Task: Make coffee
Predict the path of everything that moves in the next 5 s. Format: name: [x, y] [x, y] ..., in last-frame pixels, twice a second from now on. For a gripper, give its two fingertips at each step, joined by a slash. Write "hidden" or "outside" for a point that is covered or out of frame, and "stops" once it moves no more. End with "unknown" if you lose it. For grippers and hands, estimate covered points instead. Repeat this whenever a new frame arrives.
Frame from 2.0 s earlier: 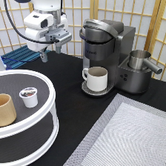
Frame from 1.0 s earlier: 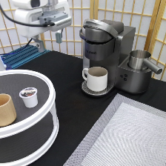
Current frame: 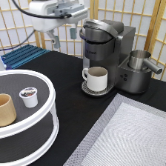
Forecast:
coffee machine lid with silver handle: [101, 31] [101, 30] [101, 25] [103, 21] [104, 18] stops

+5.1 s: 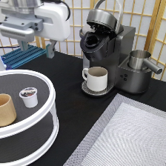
white coffee pod: [29, 98] [29, 98] [29, 98] [29, 98] [29, 98] [29, 98] [29, 95] [30, 86] [37, 67] [46, 50] [61, 33]
gripper: outside outside outside/[12, 6] [14, 2]/[12, 15] [16, 7]/[14, 20] [18, 10]/[16, 23] [17, 13]/[16, 20] [14, 3]/[12, 10] outside/[29, 1] outside outside

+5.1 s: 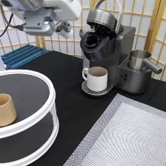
white coffee pod: [64, 30] [74, 30] [83, 31] [90, 33] [92, 37] [91, 37] [90, 37] [89, 39] [91, 41] stops
gripper: outside outside outside outside outside outside outside outside/[97, 0] outside/[100, 6] [100, 1]/[100, 10] outside/[83, 8]

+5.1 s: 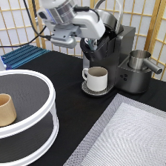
coffee machine lid with silver handle: [104, 18] [104, 18] [104, 18] [104, 18] [104, 19] [102, 23] [101, 26] [101, 28] stops
gripper: outside/[78, 7] outside outside outside outside outside outside outside outside outside outside

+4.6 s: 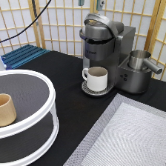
coffee machine lid with silver handle: [101, 28] [101, 28] [101, 32] [101, 32] [101, 31] [101, 31] [101, 32] stops
gripper: outside outside outside outside outside outside outside/[98, 7] [94, 8]/[89, 24] outside/[91, 4] outside outside

